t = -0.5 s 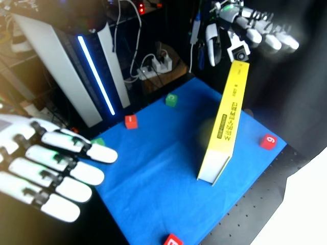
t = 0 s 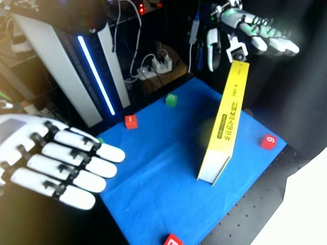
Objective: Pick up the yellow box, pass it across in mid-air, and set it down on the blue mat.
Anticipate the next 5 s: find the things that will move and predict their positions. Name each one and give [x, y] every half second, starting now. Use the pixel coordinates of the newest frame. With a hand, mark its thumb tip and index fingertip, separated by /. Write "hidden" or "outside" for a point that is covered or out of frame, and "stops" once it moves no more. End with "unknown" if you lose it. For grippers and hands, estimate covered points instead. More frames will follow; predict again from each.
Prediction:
yellow box: [224, 122] [221, 121] [219, 121] [199, 120] [179, 120] [169, 118] [172, 118] [173, 159] [147, 167] [135, 173] [132, 175]
left robot hand: [98, 144]/[123, 156] [104, 142]/[130, 151] [109, 140]/[136, 146] [115, 137]/[143, 142] [122, 134]/[149, 137] [126, 131]/[153, 135] [131, 132]/[159, 136] [118, 161]/[146, 174] [85, 156]/[104, 182] [85, 167]/[110, 210] [92, 163]/[117, 203]
right robot hand: [213, 69]/[264, 48] [214, 81]/[251, 72] [215, 93]/[239, 96] [201, 86]/[222, 94] [188, 78]/[205, 92] [179, 72]/[190, 91] [182, 72]/[195, 91] [180, 81]/[231, 76] [205, 76]/[266, 62] [212, 73]/[271, 57] [214, 73]/[272, 55]

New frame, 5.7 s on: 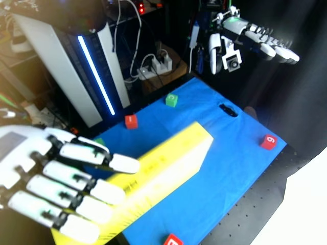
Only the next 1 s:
left robot hand: [108, 153]/[137, 166] [103, 137]/[133, 142] [99, 124]/[130, 123]

